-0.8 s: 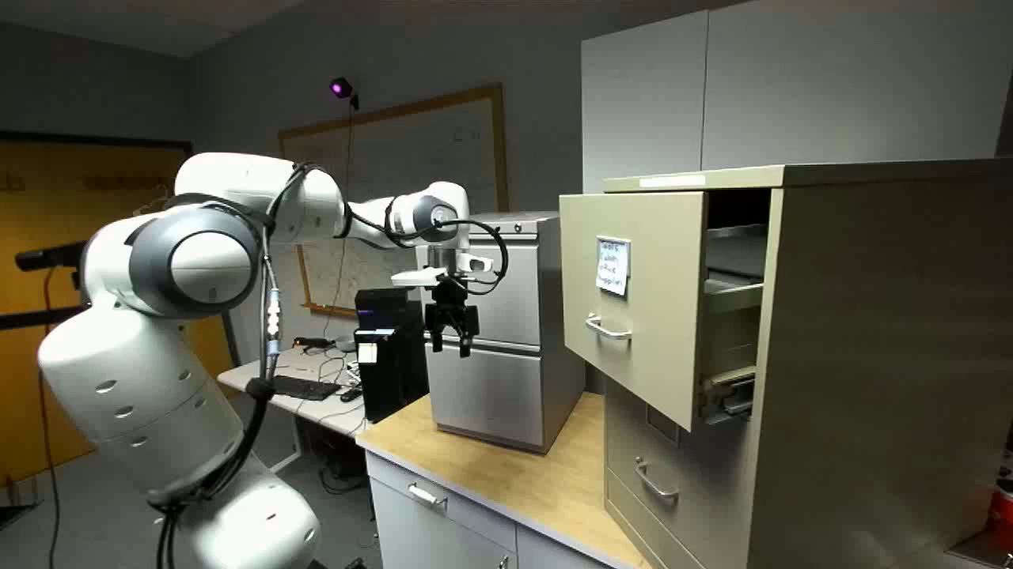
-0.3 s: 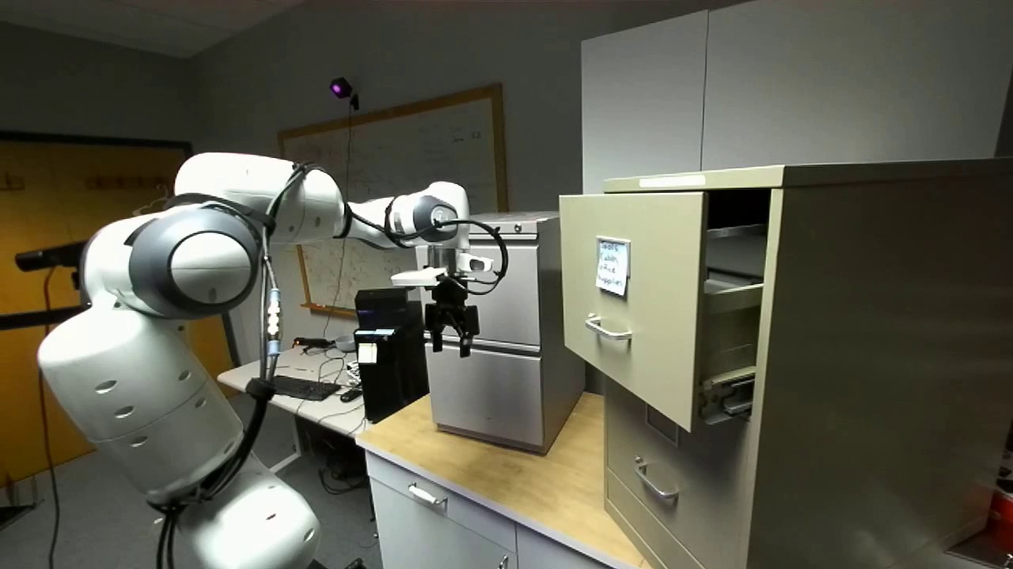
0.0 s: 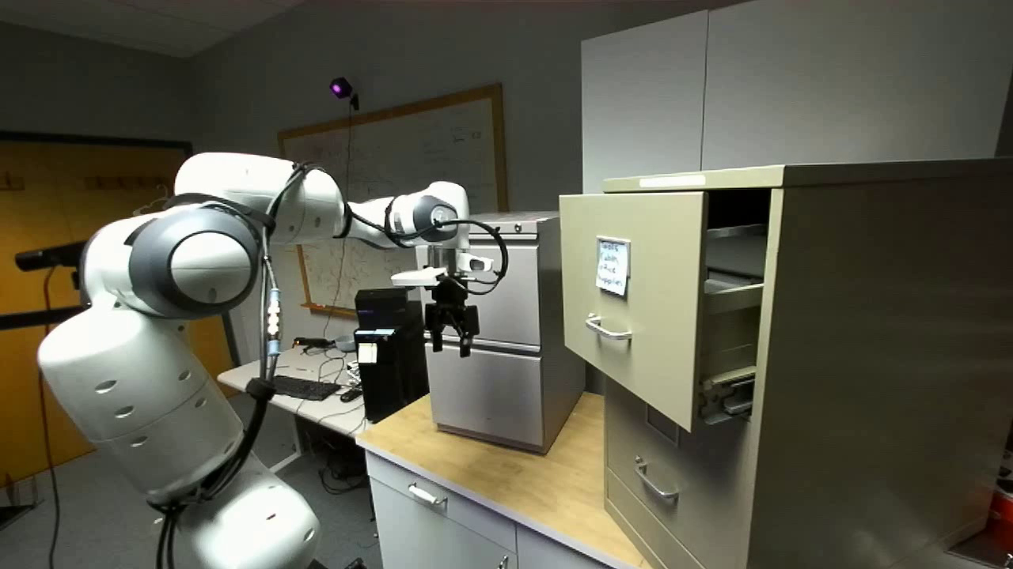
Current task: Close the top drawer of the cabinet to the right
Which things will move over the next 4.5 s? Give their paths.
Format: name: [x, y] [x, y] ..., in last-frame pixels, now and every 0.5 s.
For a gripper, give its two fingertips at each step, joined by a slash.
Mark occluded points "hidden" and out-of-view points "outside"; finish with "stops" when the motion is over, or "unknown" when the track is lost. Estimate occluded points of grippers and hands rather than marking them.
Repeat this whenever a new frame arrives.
beige file drawer: [655, 297] [655, 297] [655, 297] [655, 297] [655, 297] [655, 297] [658, 297] [664, 295] [672, 293] [686, 289]
gripper: [464, 355]/[438, 351] [464, 356]/[438, 351] [473, 350]/[452, 349] [501, 341]/[495, 340] [539, 321]/[539, 321] [570, 286]/[570, 286] [572, 286]/[572, 286] [581, 284]/[581, 284] [595, 282]/[595, 282] [614, 280]/[614, 280]

